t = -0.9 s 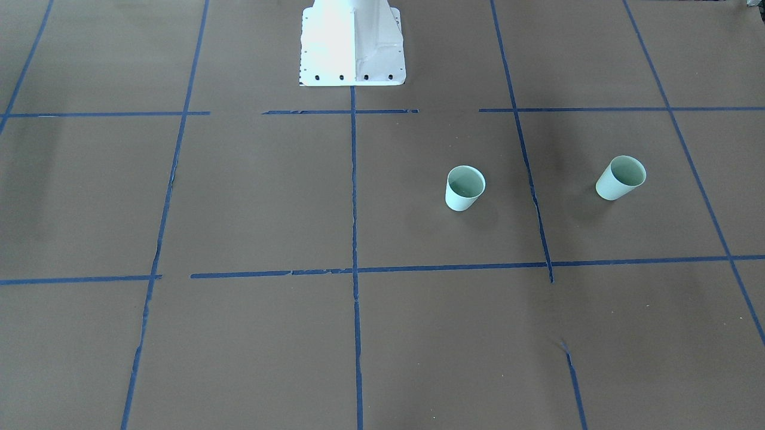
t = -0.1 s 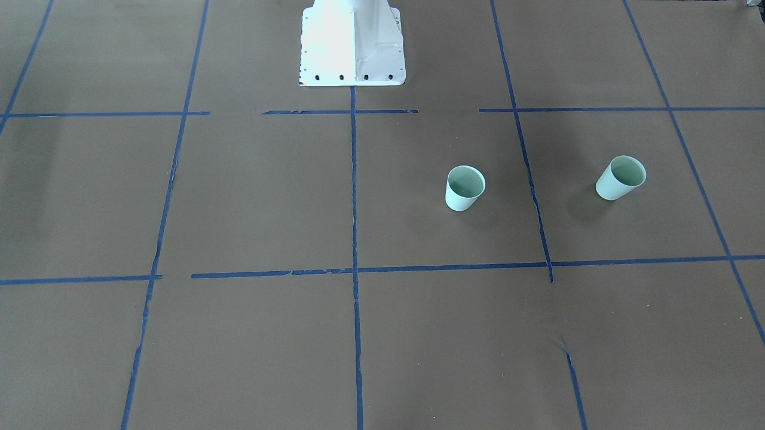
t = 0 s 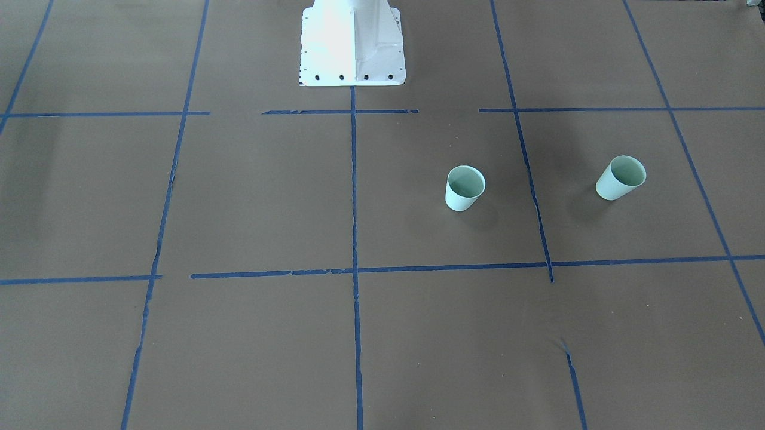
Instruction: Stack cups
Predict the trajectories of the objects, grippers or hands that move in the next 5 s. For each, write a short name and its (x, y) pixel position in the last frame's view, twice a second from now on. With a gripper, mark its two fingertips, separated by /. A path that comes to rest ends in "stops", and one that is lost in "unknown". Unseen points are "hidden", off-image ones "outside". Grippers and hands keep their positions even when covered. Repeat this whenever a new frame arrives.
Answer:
mint green cup: (620, 178) (620, 178) (620, 178) (620, 178) (620, 178) (620, 176) (617, 164) (607, 154) (562, 153) (506, 156) (481, 161)
robot's left gripper: outside (739, 165)/(698, 165) (690, 173)/(653, 173) (666, 175)/(629, 175) (654, 176)/(620, 175) (633, 178)/(631, 178) (645, 161)/(643, 161) (634, 148)/(633, 148) (549, 142)/(548, 142) (507, 152)/(506, 153) (494, 157)/(493, 157)

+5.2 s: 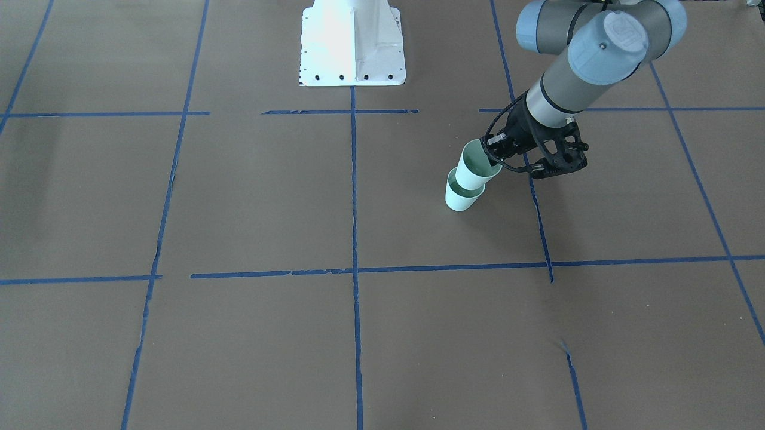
mint green cup: (478, 165) (474, 171) (466, 179) stops
robot's left gripper: (492, 162)/(491, 162) (491, 167)/(490, 167) (500, 167)/(478, 170) (522, 161)/(481, 165) (613, 182)/(567, 180) outside/(717, 182) outside outside stops

